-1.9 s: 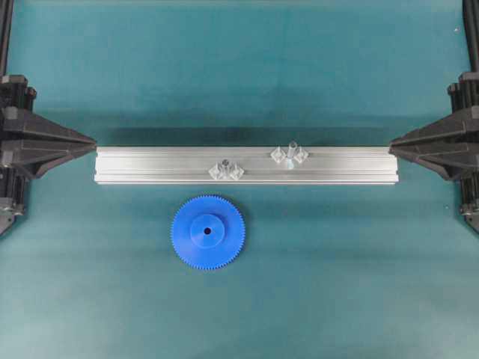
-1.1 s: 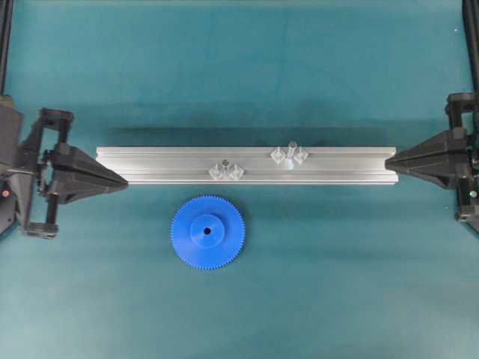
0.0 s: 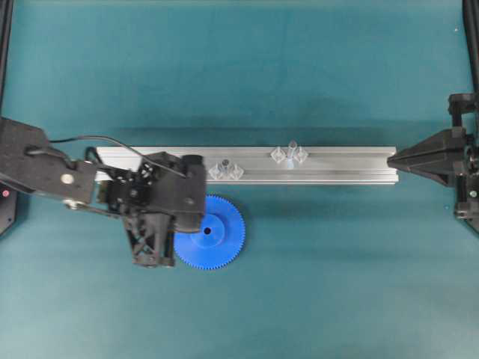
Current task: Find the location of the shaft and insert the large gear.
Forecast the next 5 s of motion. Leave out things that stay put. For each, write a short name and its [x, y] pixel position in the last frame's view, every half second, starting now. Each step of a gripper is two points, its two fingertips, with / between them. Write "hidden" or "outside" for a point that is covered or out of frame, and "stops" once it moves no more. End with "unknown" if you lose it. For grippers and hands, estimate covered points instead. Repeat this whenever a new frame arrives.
large blue gear: [207, 232] [207, 232] [207, 232] [207, 232] [207, 232] [207, 232] [207, 232] [207, 232] [208, 232] [218, 233] [237, 214]
left gripper: [162, 196]/[156, 245] [193, 201]/[187, 251] [199, 203]/[195, 253] [202, 205]/[197, 253] [206, 206]/[199, 255] [209, 207]/[202, 255] [209, 208]/[203, 254] [209, 214]/[204, 249] [209, 215]/[205, 248] [219, 217]/[213, 250] [240, 197]/[232, 231]
right gripper: [387, 159]/[387, 164] [388, 159]/[388, 164] [388, 159]/[388, 163] [388, 159]/[388, 163] [389, 158]/[389, 163] [390, 157]/[390, 161] [391, 156]/[391, 160] [394, 156]/[394, 160] [395, 155]/[395, 159] stops

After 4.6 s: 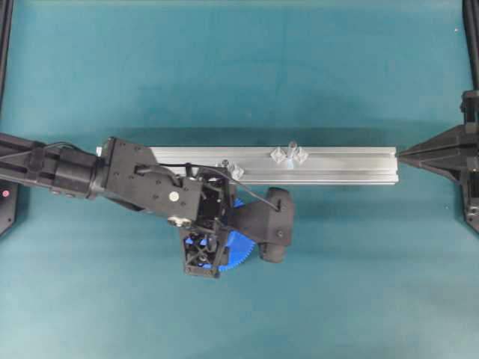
large blue gear: [219, 233] [240, 211] [261, 189] [286, 167] [298, 148] [299, 146] [294, 145] stops
left gripper: [221, 217]/[214, 250] [242, 195]/[234, 228] [264, 172]/[254, 206] [290, 149]/[280, 184] [301, 130]/[293, 166] [302, 128]/[294, 163] [297, 127]/[290, 162] stops

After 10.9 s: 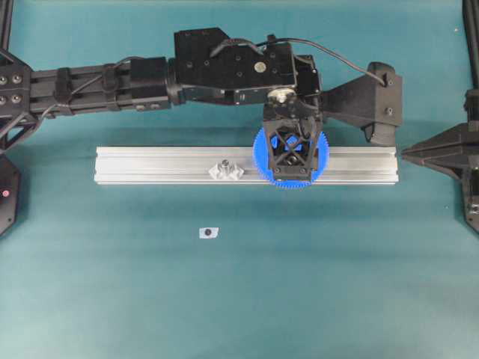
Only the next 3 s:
left gripper: [291, 132]/[290, 168] [291, 132]/[290, 168] [293, 129]/[292, 170] [299, 123]/[298, 168] [304, 119]/[305, 165] [294, 107]/[300, 155] [288, 110]/[295, 158]

